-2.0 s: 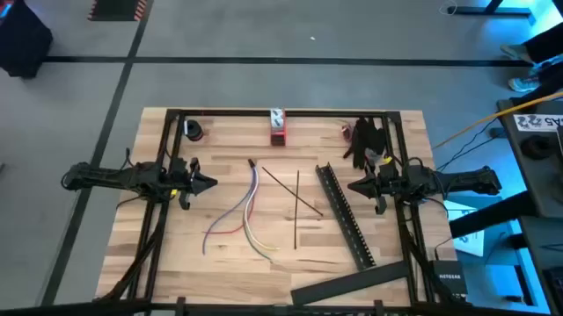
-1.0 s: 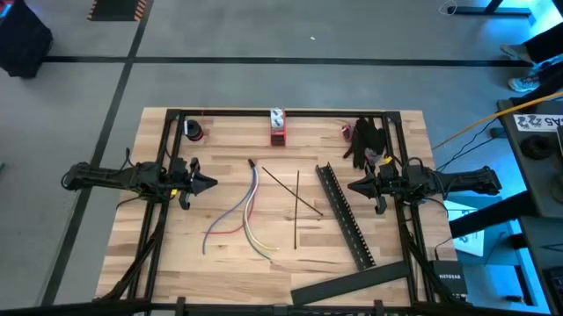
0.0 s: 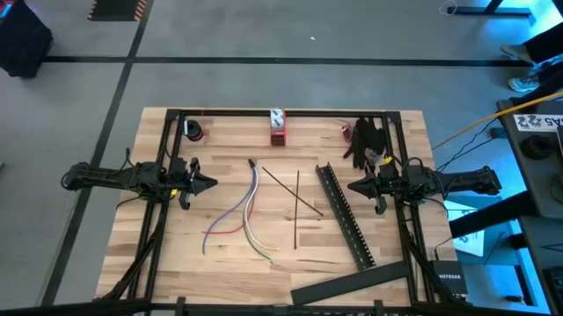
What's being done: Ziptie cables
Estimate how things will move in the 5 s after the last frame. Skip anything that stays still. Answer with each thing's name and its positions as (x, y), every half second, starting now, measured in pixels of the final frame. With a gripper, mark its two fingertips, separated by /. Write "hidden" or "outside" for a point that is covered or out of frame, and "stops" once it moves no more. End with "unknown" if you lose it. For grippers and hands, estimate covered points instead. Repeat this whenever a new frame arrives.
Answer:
robot's left gripper: (218, 184)/(218, 184) (218, 184)/(218, 184) (218, 184)/(218, 184) (218, 182)/(218, 182) (204, 152)/(203, 152) (210, 148)/(210, 148) (238, 165)/(238, 165) (242, 193)/(242, 193) (231, 216)/(231, 216) (228, 221)/(228, 221) (228, 221)/(228, 221)
robot's right gripper: (347, 187)/(347, 186) (347, 187)/(347, 186) (347, 187)/(347, 186) (347, 187)/(347, 186) (347, 184)/(347, 184) (360, 149)/(359, 149) (346, 161)/(346, 161) (313, 211)/(313, 211) (302, 245)/(300, 240) (294, 247)/(290, 238) (292, 244)/(292, 243)

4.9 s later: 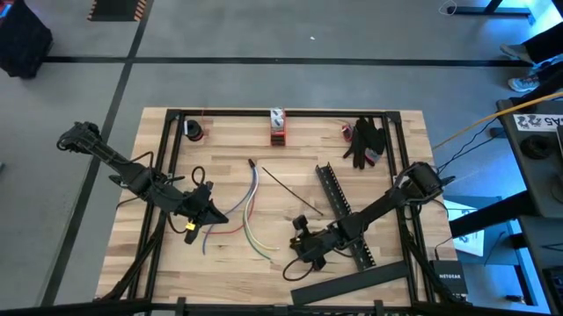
black zip tie: (303, 211) (310, 215) (300, 206) (290, 197) (280, 189) (286, 196) (289, 200) (282, 195) (268, 185) (260, 180) (254, 177)
robot's left gripper: (228, 221)/(228, 221) (231, 218)/(231, 218) (236, 204)/(236, 204) (251, 203)/(250, 212) (281, 202)/(279, 206) (293, 207)/(291, 208) (303, 206)/(301, 208) (297, 215)/(297, 215) (282, 198)/(282, 198) (260, 190)/(260, 190) (249, 168)/(249, 168)
robot's right gripper: (293, 244)/(293, 243) (283, 243)/(283, 243) (265, 204)/(265, 204) (260, 169)/(260, 169) (260, 158)/(260, 158) (262, 163)/(262, 163) (263, 164)/(263, 164) (266, 161)/(266, 161) (266, 156)/(266, 156) (264, 135)/(264, 135) (288, 150)/(288, 147)

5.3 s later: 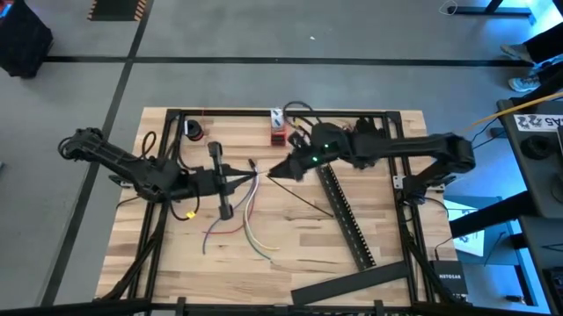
black zip tie: (251, 175) (260, 189) (271, 192) (275, 190) (273, 186) (266, 182) (253, 177) (248, 172) (251, 170) stops
robot's left gripper: (257, 173)/(257, 173) (262, 187)/(262, 187) (280, 196)/(280, 196) (283, 194)/(283, 194) (283, 193)/(283, 193) (274, 191)/(274, 191) (265, 194)/(265, 194) (264, 189)/(265, 195) (267, 185)/(269, 193) (266, 192)/(266, 192) (258, 196)/(258, 196)
robot's right gripper: (267, 175)/(269, 172) (250, 174)/(251, 183) (250, 178)/(253, 188) (251, 183)/(252, 186) (250, 180)/(250, 180) (248, 170)/(248, 170) (241, 167)/(241, 167) (240, 162)/(240, 162) (241, 160)/(241, 160) stops

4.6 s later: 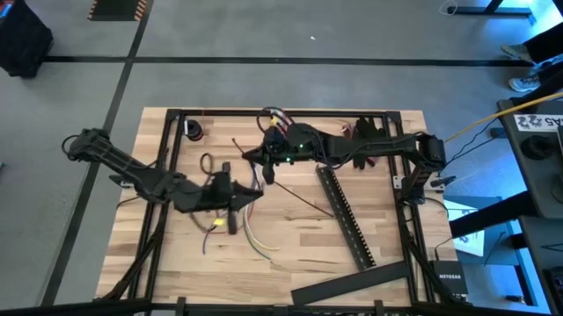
black zip tie: (252, 166) (252, 167) (249, 165) (247, 163) (246, 166) (245, 170) (244, 175) (243, 180) (243, 184) (243, 187) (245, 192)
robot's left gripper: (263, 194)/(263, 194) (258, 195)/(258, 196) (244, 185)/(244, 185) (240, 178)/(240, 178) (243, 179)/(243, 179) (240, 177)/(240, 177) (241, 183)/(241, 183) (239, 186)/(239, 186) (234, 190)/(234, 190) (233, 185)/(233, 185) (237, 193)/(237, 193)
robot's right gripper: (243, 156)/(243, 156) (244, 158)/(244, 158) (243, 146)/(243, 146) (241, 143)/(241, 143) (241, 145)/(241, 145) (241, 149)/(241, 149) (242, 153)/(242, 153) (242, 168)/(242, 168) (243, 176)/(243, 176) (245, 181)/(245, 181) (247, 186)/(247, 186)

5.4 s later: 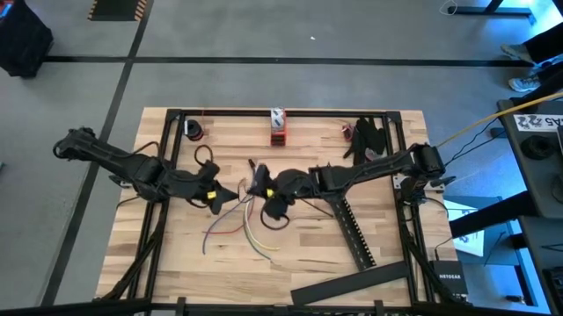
black zip tie: (245, 193) (245, 192) (245, 192) (246, 189) (247, 185) (247, 182) (246, 179) (244, 181) (242, 185) stops
robot's left gripper: (239, 196)/(239, 196) (240, 197)/(240, 197) (241, 194)/(241, 195) (239, 197)/(240, 202) (231, 189)/(232, 194) (230, 208)/(231, 214) (238, 192)/(239, 199) (239, 192)/(240, 197) (234, 188)/(234, 188) (239, 187)/(239, 187) (238, 188)/(238, 188)
robot's right gripper: (248, 192)/(248, 192) (248, 190)/(248, 190) (248, 186)/(248, 186) (248, 185)/(248, 185) (247, 185)/(247, 185) (245, 175)/(245, 175) (245, 174)/(245, 174) (244, 173)/(244, 173) (243, 175)/(243, 175) (245, 186)/(245, 186) (246, 181)/(246, 177)

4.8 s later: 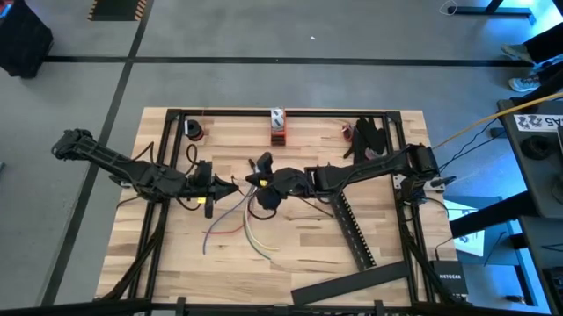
robot's right gripper: (246, 179)/(246, 178) (247, 176)/(246, 168) (240, 178)/(238, 170) (235, 182)/(234, 174) (228, 179)/(228, 174) (229, 179)/(229, 179) (229, 176)/(229, 176) (230, 179)/(230, 179) stops

